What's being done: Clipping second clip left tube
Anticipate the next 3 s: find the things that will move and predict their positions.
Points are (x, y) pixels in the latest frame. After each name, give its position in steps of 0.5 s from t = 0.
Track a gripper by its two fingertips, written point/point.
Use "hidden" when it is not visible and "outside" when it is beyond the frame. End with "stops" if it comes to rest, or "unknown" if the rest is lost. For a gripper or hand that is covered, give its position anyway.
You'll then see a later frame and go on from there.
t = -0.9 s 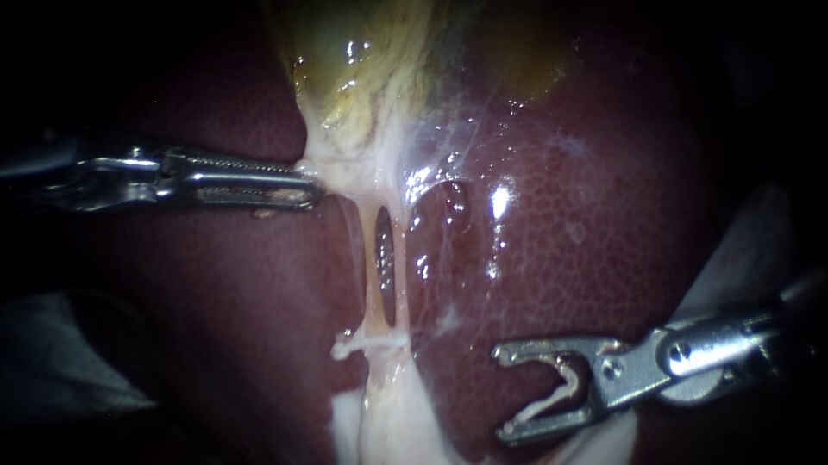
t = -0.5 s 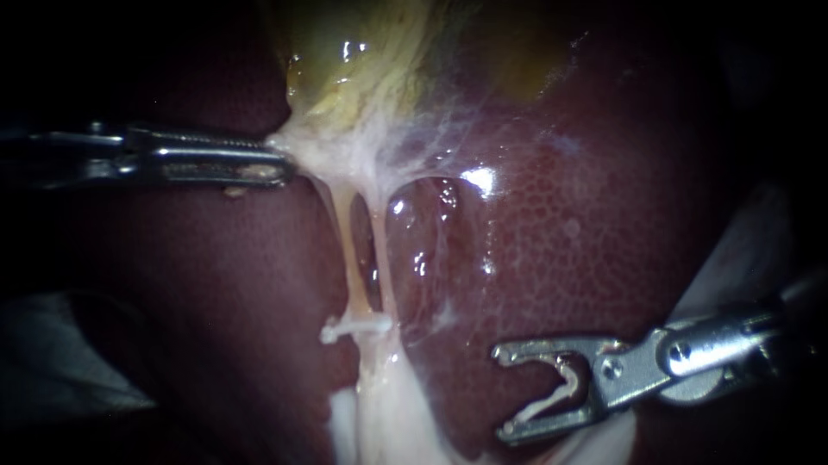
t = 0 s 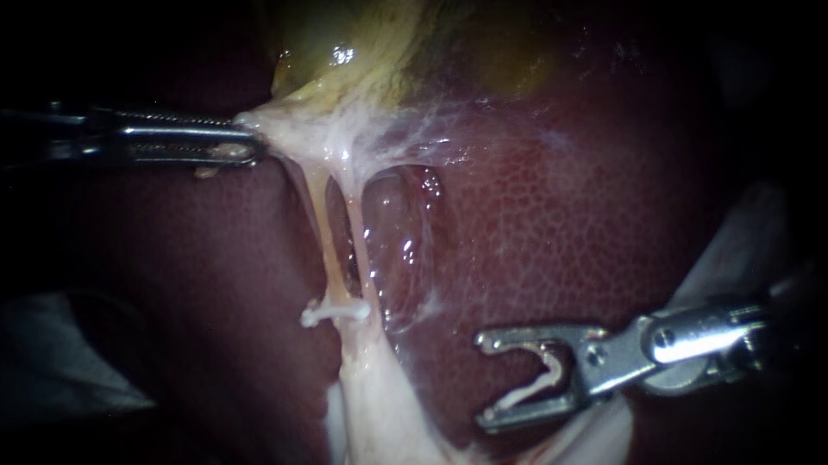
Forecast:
white surgical clip: (525, 375) (432, 342) (389, 293) (364, 296) (342, 303) (334, 318) (329, 327)
closed white surgical clip: (335, 311) (339, 314) (339, 313) (338, 313) (337, 317) (333, 326) (331, 332)
right gripper: (477, 340)/(480, 420) (391, 311)/(384, 384) (356, 270)/(345, 333) (327, 272)/(320, 335) (299, 280)/(297, 342) (289, 299)/(289, 353) (282, 310)/(283, 360)

